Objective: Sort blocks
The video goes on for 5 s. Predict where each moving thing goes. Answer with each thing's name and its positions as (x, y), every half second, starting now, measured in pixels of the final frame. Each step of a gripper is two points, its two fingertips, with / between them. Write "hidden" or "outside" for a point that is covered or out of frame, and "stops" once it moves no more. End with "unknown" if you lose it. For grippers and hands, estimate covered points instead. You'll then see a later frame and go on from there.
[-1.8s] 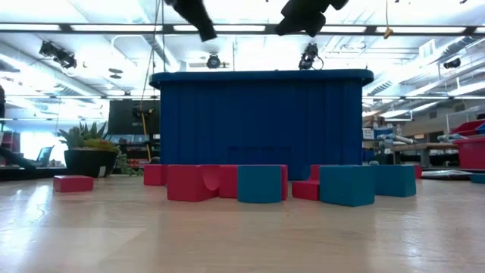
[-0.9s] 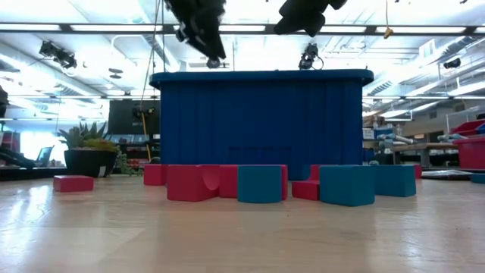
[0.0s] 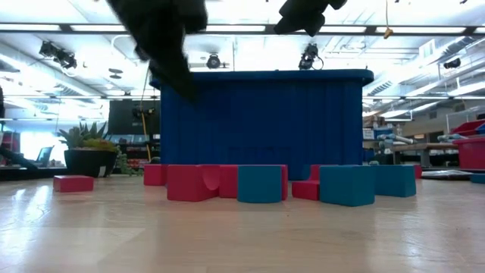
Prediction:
red cube block: (155, 174) (155, 174) (123, 174) (120, 174) (117, 174) stops
left gripper: (192, 102)/(186, 94) (183, 171)/(177, 167) (170, 187)/(167, 180) (192, 135)/(187, 131) (215, 84)/(208, 82) (228, 61)/(220, 59) (227, 82)/(220, 76) (226, 103)/(220, 92) (223, 128)/(221, 116) (219, 157)/(226, 149) (215, 166)/(229, 161)

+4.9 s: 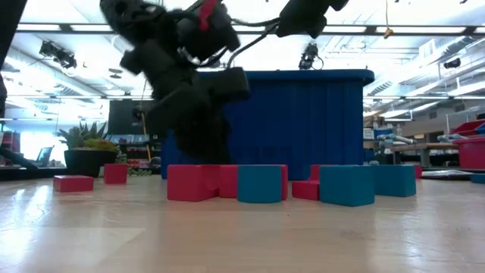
small teal block: hidden hidden hidden hidden hidden hidden hidden hidden hidden (371, 162) (317, 63)
left gripper: (216, 180)/(229, 175) (210, 110)/(230, 106) (206, 57)/(230, 54) (210, 65)/(225, 62) (208, 60)/(219, 55) (208, 59)/(218, 54) (209, 58)/(219, 53) (211, 58)/(221, 52) stops
right gripper: (280, 17)/(276, 34) (282, 18)/(277, 35) (283, 18)/(278, 36) (293, 31)/(287, 40) (333, 72)/(329, 55) (374, 118)/(374, 85) (378, 150)/(377, 129) (381, 177)/(378, 165) (378, 182)/(374, 175) (368, 166)/(368, 160) (311, 63)/(315, 69)

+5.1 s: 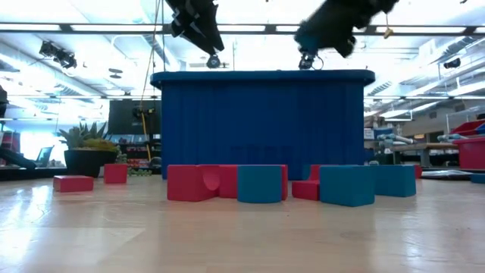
small teal block: (303, 39) (265, 22) hidden hidden hidden hidden hidden hidden hidden hidden hidden
teal cube block: (394, 180) (394, 180) (394, 180) (394, 180) (394, 180) (394, 180) (389, 170) (364, 120) (324, 50) (273, 36) (251, 47)
left gripper: (213, 55)/(223, 50) (203, 33)/(212, 26) (192, 29)/(201, 23) stops
right gripper: (297, 39)/(302, 48) (255, 15)/(262, 29) (241, 47)/(252, 57) (272, 34)/(283, 39) (331, 20)/(333, 13) (383, 95)/(358, 76) (411, 164)/(368, 159) (381, 118)/(353, 111) (332, 52)/(321, 47) (270, 36)/(272, 41) (243, 49)/(253, 55)

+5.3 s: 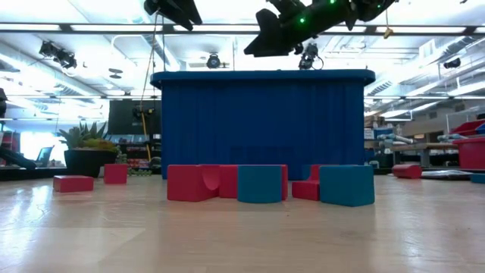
small teal block: (313, 174) (313, 174) (313, 174) (313, 174) (313, 174) hidden hidden hidden hidden (319, 98) (265, 24)
left gripper: (192, 30)/(202, 24) (192, 30)/(202, 24) (192, 30)/(202, 24) (192, 30)/(202, 24) (192, 30)/(202, 24) (192, 30)/(202, 24) (194, 33)/(203, 27) (197, 37)/(206, 31) (199, 39)/(208, 34) (193, 29)/(202, 24) (185, 18)/(194, 13)
right gripper: (244, 52)/(255, 55) (275, 12)/(280, 22) (322, 35)/(326, 34) (333, 121)/(326, 115) (328, 168)/(316, 154) (324, 175)/(315, 166) (335, 180)/(326, 173) (356, 184)/(343, 176) (363, 185)/(349, 177) (324, 102)/(319, 100) (258, 21)/(266, 31)

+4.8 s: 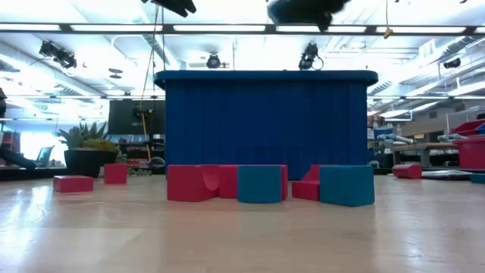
small teal block: (276, 11) (249, 42) hidden hidden hidden hidden hidden hidden hidden hidden hidden
long flat teal block: (483, 179) (483, 179) (483, 179) (483, 179) (483, 179) (483, 179) (483, 179) (483, 180) (480, 181) (471, 183) (461, 185)
right gripper: (269, 9)/(276, 20) (242, 39)/(251, 47) (325, 50)/(320, 43) (408, 60)/(390, 39) outside outside outside outside (483, 178)/(483, 167) (466, 165)/(461, 160) (446, 151)/(436, 153)

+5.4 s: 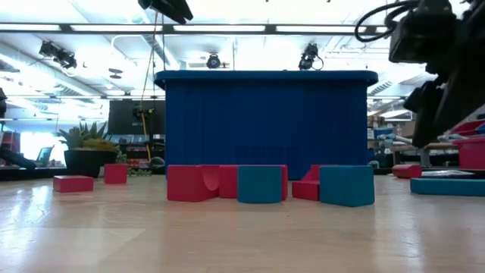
long flat teal block: (453, 187) (453, 181) (452, 175) (406, 132) (293, 33) (245, 50) hidden hidden hidden hidden hidden
left gripper: (184, 24)/(192, 19) (184, 24)/(192, 19) (184, 24)/(192, 19) (186, 22)/(195, 16) (192, 17)/(201, 10) outside outside outside outside outside outside
right gripper: (430, 140)/(417, 148) (444, 154)/(430, 155) (458, 168)/(442, 162) (416, 133)/(406, 128) (289, 25)/(295, 33) (239, 45)/(248, 51) (247, 42)/(258, 46) (296, 19)/(300, 18) (326, 85)/(315, 87) (338, 153)/(324, 155) (329, 180)/(318, 171)

